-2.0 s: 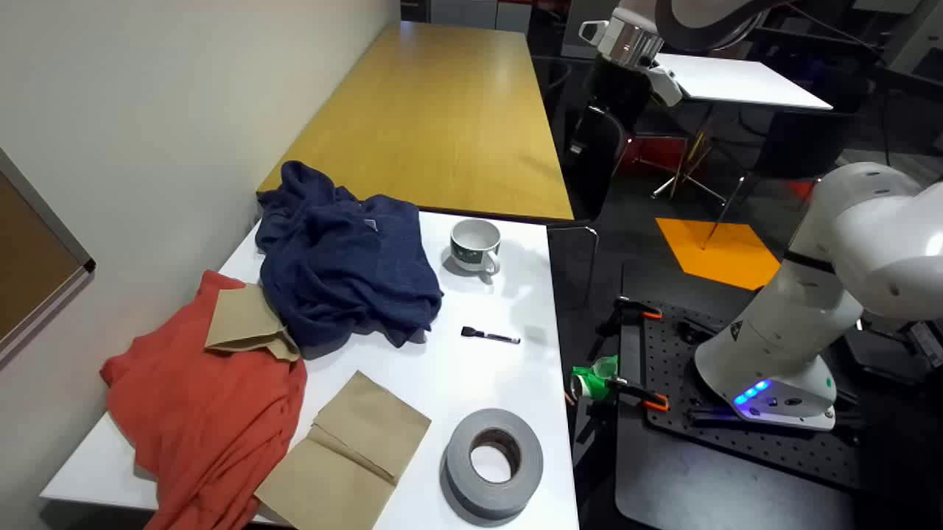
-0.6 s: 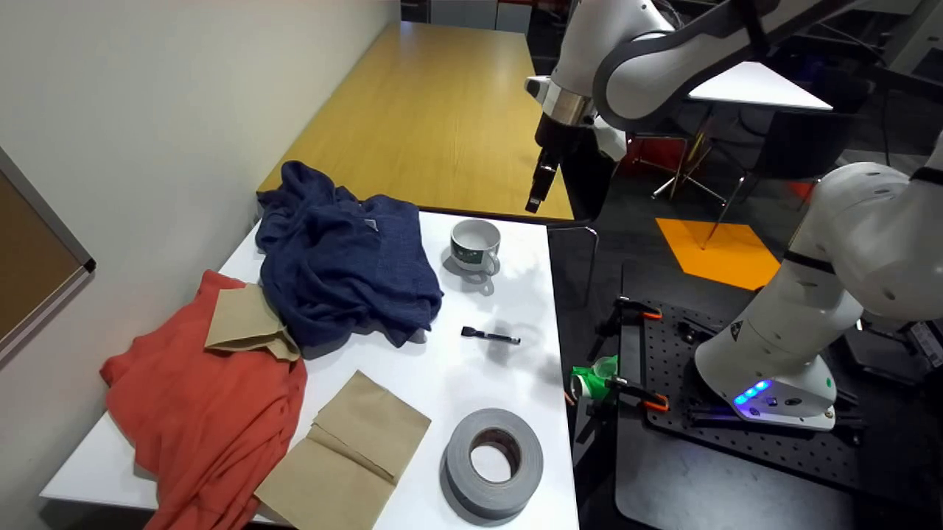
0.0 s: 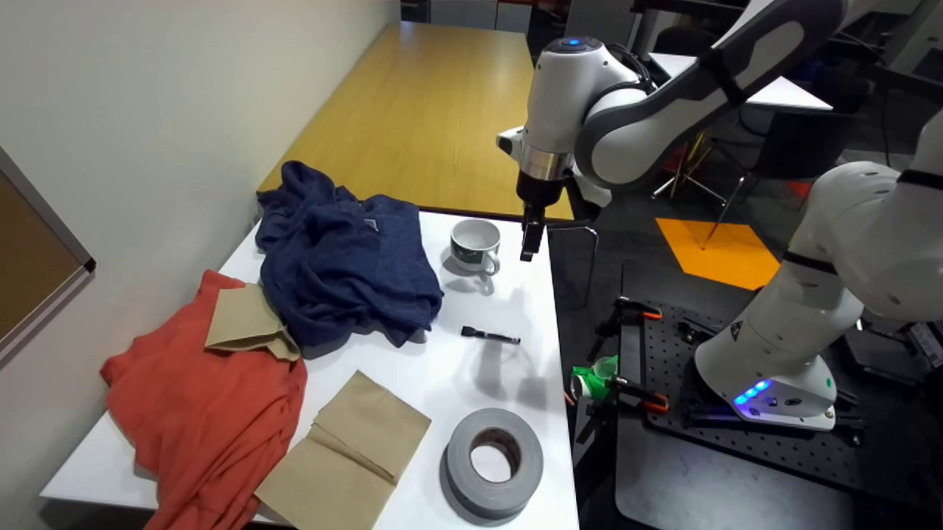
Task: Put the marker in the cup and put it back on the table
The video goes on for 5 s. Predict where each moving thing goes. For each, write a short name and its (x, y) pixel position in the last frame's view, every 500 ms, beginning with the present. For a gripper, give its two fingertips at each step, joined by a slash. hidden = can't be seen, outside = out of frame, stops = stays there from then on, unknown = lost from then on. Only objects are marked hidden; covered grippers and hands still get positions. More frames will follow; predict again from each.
black marker: (491, 336) (491, 336) (491, 336) (491, 336) (491, 336) (491, 336) (491, 336) (490, 336) (487, 332) (480, 304) (470, 254)
gripper: (525, 227)/(525, 257) (516, 259)/(517, 293) (515, 266)/(517, 300) (507, 276)/(507, 311) (505, 299)/(506, 334) (498, 312)/(497, 347) (491, 321)/(489, 356) (489, 331)/(487, 351) (485, 335)/(484, 339) (475, 294)/(473, 298) (469, 230)/(467, 233)

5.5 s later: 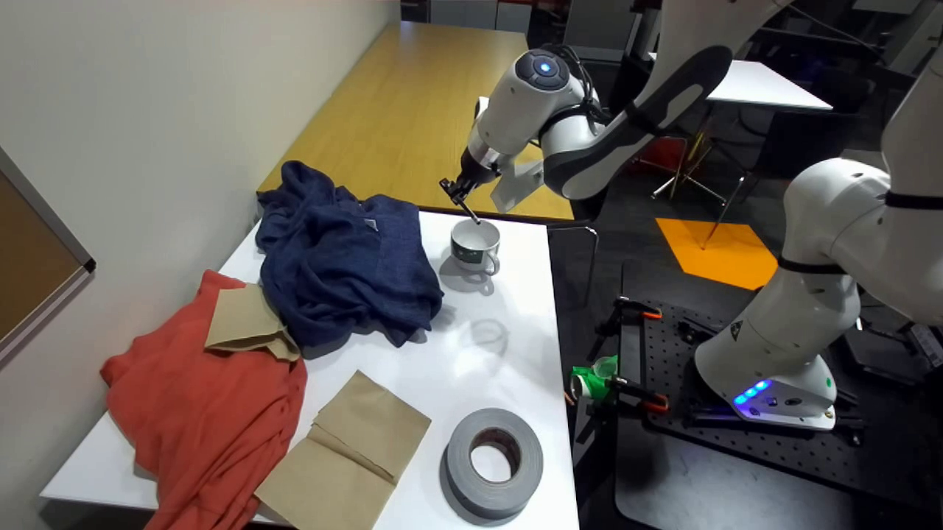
black marker: (460, 202) (460, 205) (467, 212) (467, 210) (470, 213) (472, 218) (475, 226) (476, 233) (478, 234) (476, 228) (474, 225)
gripper: (458, 198)/(454, 200) (458, 201)/(455, 203) (466, 207)/(463, 209) (466, 204)/(462, 206) (467, 202)/(458, 207) (477, 197)/(450, 211) (487, 203)/(455, 219) (502, 210)/(469, 224) (512, 220)/(479, 234) (507, 211)/(474, 225) (505, 210)/(472, 224)

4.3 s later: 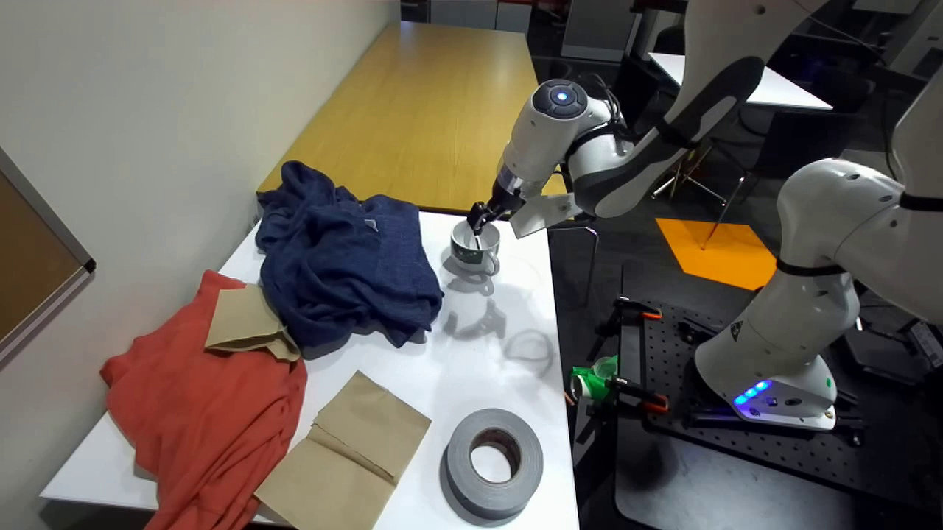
black marker: (477, 231) (475, 224) (474, 227) (474, 231) (473, 234) (471, 237) (471, 239) (471, 239) (470, 222) (470, 207) (465, 221)
gripper: (511, 216)/(478, 230) (504, 208)/(471, 221) (499, 217)/(474, 228) (492, 220)/(471, 228) (490, 223)/(471, 230) (486, 227)/(469, 234) (482, 232)/(468, 238) (475, 234)/(471, 236) (472, 217)/(468, 218) (472, 196)/(468, 198) (462, 209)/(459, 212)

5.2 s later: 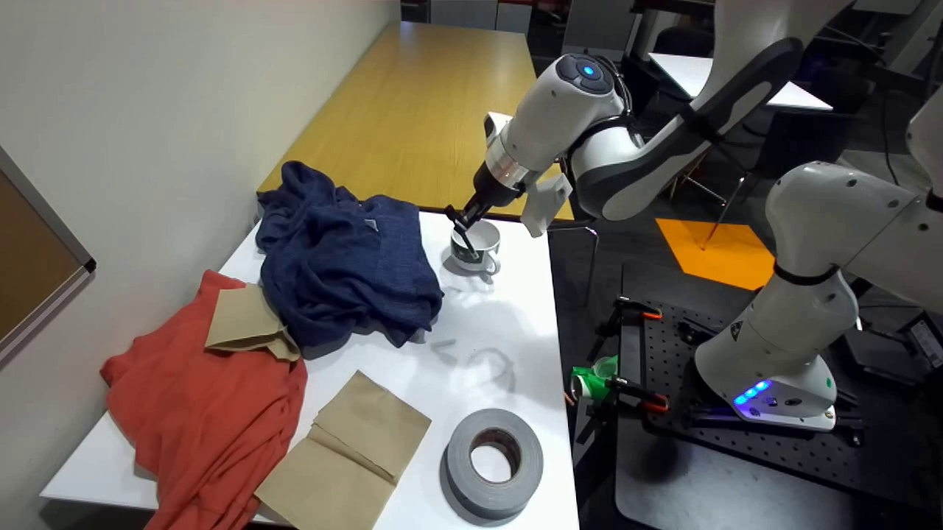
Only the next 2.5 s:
black marker: (463, 231) (485, 278) (505, 297) (512, 315) (508, 320) (505, 324)
gripper: (461, 227)/(458, 230) (482, 272)/(480, 276) (502, 292)/(501, 296) (507, 309)/(506, 313) (499, 302)/(494, 317) (496, 288)/(487, 321)

